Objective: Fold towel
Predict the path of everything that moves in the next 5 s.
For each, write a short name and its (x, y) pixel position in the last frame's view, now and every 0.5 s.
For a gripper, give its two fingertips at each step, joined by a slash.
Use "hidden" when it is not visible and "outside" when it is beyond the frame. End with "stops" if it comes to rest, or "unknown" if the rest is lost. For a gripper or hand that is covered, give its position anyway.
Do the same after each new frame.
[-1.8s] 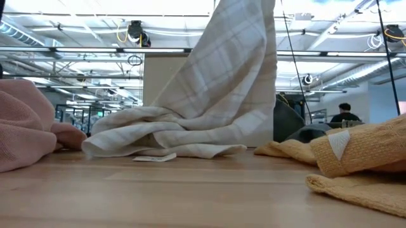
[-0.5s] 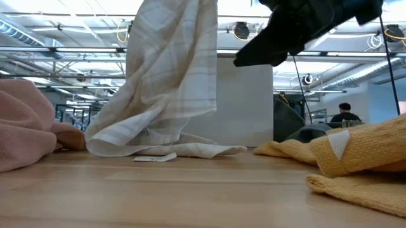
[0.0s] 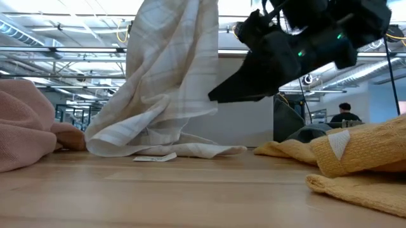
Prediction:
white and beige plaid towel: (164, 86) (165, 86) (218, 91) (237, 101) (244, 111) (247, 112) (247, 110) (246, 108) (244, 108) stops
robot's left gripper: outside outside (159, 2)/(159, 2) (142, 74)/(140, 77) (132, 57)/(131, 58) (145, 102)/(137, 109) (144, 118)/(139, 130) (141, 122)/(137, 132) (149, 102)/(147, 113) (159, 93)/(159, 104) (154, 97)/(154, 105)
robot's right gripper: (207, 97)/(207, 100) (207, 93)/(207, 93) (295, 49)/(295, 49) (326, 17)/(326, 17) (327, 23)/(327, 23) (327, 20)/(327, 20) (325, 19)/(325, 19) (323, 17)/(323, 17) (321, 15)/(321, 15) stops

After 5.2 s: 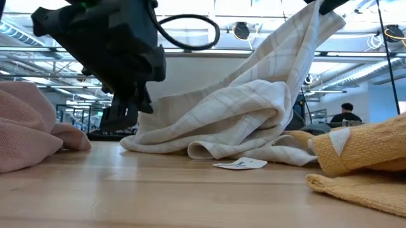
white and beige plaid towel: (242, 104) (224, 80) (233, 64) (227, 58) (150, 64) (35, 76) (63, 67) (95, 79) (102, 84) (106, 86) (107, 87)
robot's left gripper: (151, 106)/(151, 110) (150, 28)/(150, 28) outside outside outside outside outside outside outside outside outside
robot's right gripper: (320, 13)/(320, 13) (314, 1)/(314, 1) outside outside outside outside outside outside (206, 40)/(207, 39) (187, 81)/(191, 70) (176, 99)/(181, 87)

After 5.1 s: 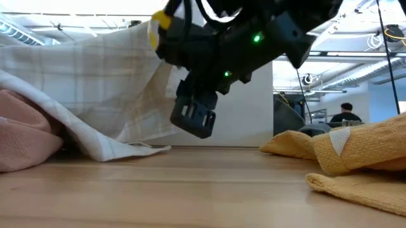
white and beige plaid towel: (108, 87) (110, 87) (113, 88) (126, 96) (132, 100) (133, 100) (135, 100) (136, 100) (136, 99) (136, 98) (136, 95)
robot's right gripper: (179, 100)/(184, 88) (192, 60)/(192, 60) outside (195, 36)/(204, 27) outside outside outside outside outside (221, 2)/outside (218, 31)/(224, 26)

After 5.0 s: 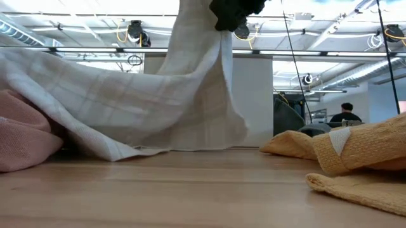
white and beige plaid towel: (136, 95) (142, 95) (145, 95) (147, 95) (145, 80) (168, 79) (276, 63) (282, 70) (279, 72) (275, 75) (273, 76)
robot's right gripper: (218, 31)/(224, 26) (226, 62)/(231, 57) (216, 99)/(220, 93) (229, 113)/(232, 109) (242, 61)/(242, 61) outside outside outside outside outside outside

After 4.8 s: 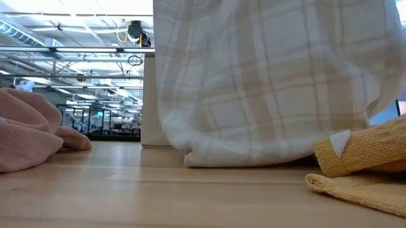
white and beige plaid towel: (273, 76) (273, 76) (256, 76) (213, 89) (213, 102) (210, 110) (203, 109) (203, 114) stops
robot's left gripper: outside outside outside outside outside outside outside (103, 2)/outside (151, 54)/(132, 44) (181, 50)/(153, 30) (172, 66)/(157, 61)
robot's right gripper: outside outside outside outside outside outside outside outside/(182, 42) (323, 16)/(257, 78) (333, 107)/(284, 131) (336, 106)/(285, 130)

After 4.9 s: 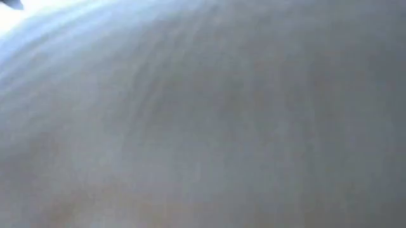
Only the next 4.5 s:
white and beige plaid towel: (203, 114) (203, 114) (198, 101) (194, 105) stops
robot's left gripper: (198, 70)/(180, 63) (98, 31)/(97, 31) outside outside (169, 28)/(141, 10) (211, 80)/(205, 77) (209, 123)/(198, 121) (209, 126)/(195, 125) (219, 118)/(211, 122) (236, 1)/outside
robot's right gripper: (336, 105)/(285, 130) (337, 105)/(284, 129) (342, 107)/(284, 128) (316, 75)/(273, 98) (328, 82)/(313, 82) (382, 138)/(364, 126) (357, 121)/(345, 115) (345, 136)/(337, 132) (315, 56)/(315, 56) (290, 12)/(290, 12)

